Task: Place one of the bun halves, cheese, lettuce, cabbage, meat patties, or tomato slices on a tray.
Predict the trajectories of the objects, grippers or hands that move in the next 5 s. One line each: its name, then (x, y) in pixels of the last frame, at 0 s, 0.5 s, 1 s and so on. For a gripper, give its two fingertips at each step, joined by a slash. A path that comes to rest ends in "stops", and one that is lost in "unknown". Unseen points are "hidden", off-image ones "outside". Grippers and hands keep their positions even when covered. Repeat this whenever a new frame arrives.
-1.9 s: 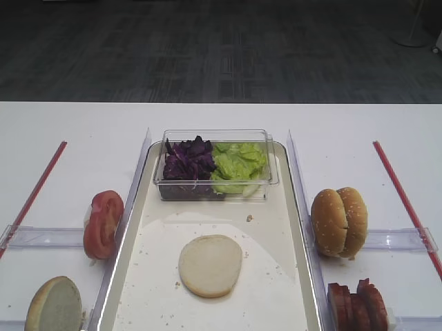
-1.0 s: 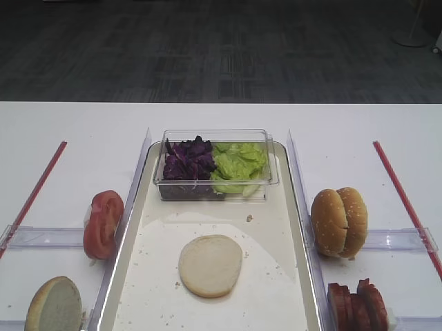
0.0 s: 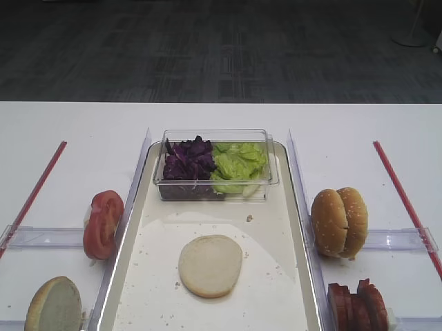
black robot gripper: outside outside outside outside (403, 168)/(441, 168) (384, 156)/(435, 156) (369, 148)/(430, 149) (326, 143)/(385, 140) (260, 143)/(318, 140) (221, 145)/(277, 143) (207, 147)/(261, 145)

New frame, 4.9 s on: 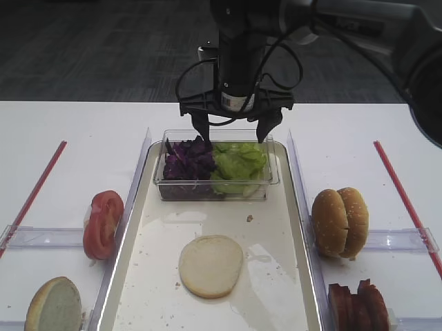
green lettuce leaf: (238, 161) (238, 161) (239, 162) (240, 163) (239, 161) (238, 162) (238, 162) (238, 162) (237, 160) (234, 153) (228, 145)
black robot gripper: (207, 145)/(260, 143) (212, 161)/(262, 157) (218, 170)/(262, 165) (225, 174)/(258, 169) (222, 162)/(251, 158) (224, 165)/(248, 162) (228, 164)/(243, 163) (231, 164)/(239, 163) (231, 157)/(237, 157) (228, 140)/(233, 139) (222, 132)/(228, 132)

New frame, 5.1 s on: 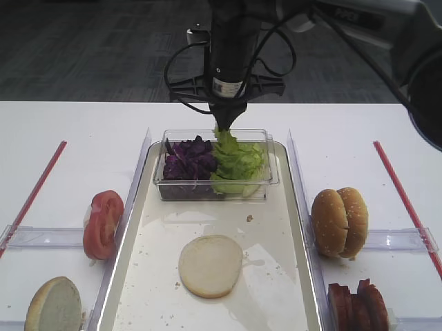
green lettuce leaf: (227, 143) (223, 164) (209, 202) (219, 268) (213, 274) (211, 271) (206, 268) stops
black robot gripper: (221, 131)/(227, 130) (217, 152)/(223, 151) (201, 189)/(208, 188) (209, 255)/(217, 254) (204, 260)/(211, 259) (202, 258)/(209, 256) (186, 257)/(228, 250) (179, 257)/(236, 247) (175, 257)/(242, 245) (170, 229)/(242, 220) (163, 167)/(234, 165)

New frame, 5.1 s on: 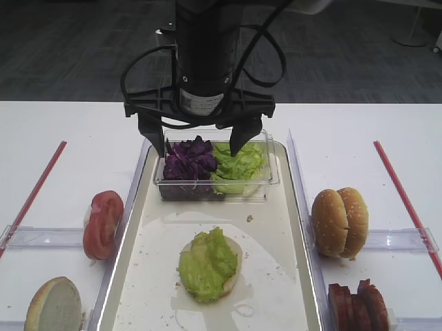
black robot gripper: (162, 157)/(233, 156) (228, 127)/(293, 127) (348, 98)/(410, 100) (369, 97)/(431, 100) (370, 97)/(433, 99) (368, 98)/(429, 102) (364, 99)/(425, 105) outside outside outside outside

